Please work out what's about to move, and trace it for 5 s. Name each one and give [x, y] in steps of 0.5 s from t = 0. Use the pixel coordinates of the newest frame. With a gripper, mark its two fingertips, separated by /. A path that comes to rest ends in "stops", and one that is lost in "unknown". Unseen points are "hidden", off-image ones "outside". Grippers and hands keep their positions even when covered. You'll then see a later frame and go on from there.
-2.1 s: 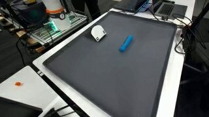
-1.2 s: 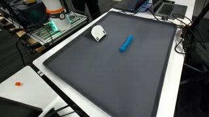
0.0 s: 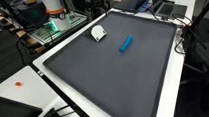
white dough scraper: [98, 33] [98, 33] [98, 33] [98, 33] [98, 33] [98, 33] [99, 33] [100, 32] [104, 29] [115, 23] [125, 19]
gripper: [93, 17]/[106, 16] [95, 22]/[106, 23] [95, 25]/[106, 27] [95, 25]/[106, 27] [94, 27]/[105, 28] [94, 28]/[104, 30] [97, 32]/[103, 32] [101, 32]/[101, 32] [104, 28]/[104, 28] [113, 18]/[114, 18] [124, 18]/[124, 18]

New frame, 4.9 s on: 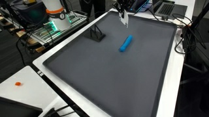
white dough scraper: [124, 18] [131, 24] [132, 26] [131, 28] [132, 30] [132, 32] [131, 33] [130, 34] [130, 34] [130, 31] [133, 30]
gripper: [123, 18]/[123, 18] [130, 24]/[130, 24] [131, 27]/[131, 27] [130, 29]/[130, 29] [131, 30]/[131, 30] [132, 33]/[132, 33] [131, 34]/[131, 33] [129, 34]/[130, 34] [129, 34]/[129, 34] [129, 32]/[130, 32] [132, 30]/[132, 30]

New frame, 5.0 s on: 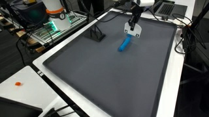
white dough scraper: [133, 30] [132, 32] [130, 35] [129, 36] [128, 37] [128, 37] [128, 35] [129, 33] [131, 32] [130, 34] [129, 36]
gripper: [132, 30]/[132, 30] [131, 33]/[131, 32] [129, 35]/[129, 35] [128, 36]/[129, 36] [128, 37]/[128, 37] [128, 37]/[128, 37] [127, 36]/[127, 35] [128, 34]/[128, 34] [131, 32]/[131, 32] [129, 35]/[130, 34] [127, 38]/[127, 37]

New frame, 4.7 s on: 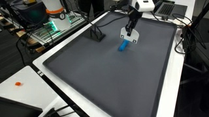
white dough scraper: [130, 35] [128, 37] [127, 38] [126, 38] [126, 39] [125, 38] [124, 36] [123, 36] [121, 35] [122, 33] [124, 30]
gripper: [129, 36]/[129, 36] [127, 38]/[127, 38] [126, 39]/[126, 38] [125, 39]/[125, 39] [125, 39]/[125, 39] [124, 38]/[125, 38] [122, 37]/[123, 36] [122, 36]/[122, 36] [120, 36]/[120, 35] [120, 34]/[120, 34] [123, 31]/[123, 30]

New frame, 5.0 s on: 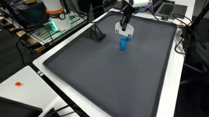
white dough scraper: [124, 30] [125, 34] [125, 38] [124, 40] [123, 41] [121, 40] [118, 39] [118, 38] [115, 36] [110, 32] [105, 28]
gripper: [123, 31]/[123, 30] [124, 34]/[124, 34] [124, 39]/[124, 39] [123, 41]/[123, 41] [122, 42]/[123, 41] [120, 41]/[120, 41] [117, 40]/[117, 40] [116, 40]/[116, 39] [118, 34]/[119, 33] [112, 26]/[113, 26] [106, 25]/[106, 25]

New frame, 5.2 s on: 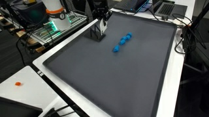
white dough scraper: [103, 27] [102, 28] [101, 30] [101, 31] [101, 32] [101, 33] [101, 33] [101, 33] [101, 34] [100, 34] [99, 34]
gripper: [104, 25]/[105, 25] [101, 28]/[101, 28] [102, 29]/[102, 29] [101, 31]/[101, 31] [102, 32]/[102, 32] [102, 32]/[102, 32] [102, 31]/[102, 31] [102, 33]/[102, 33] [101, 33]/[103, 33] [98, 27]/[107, 28] [94, 16]/[107, 16]

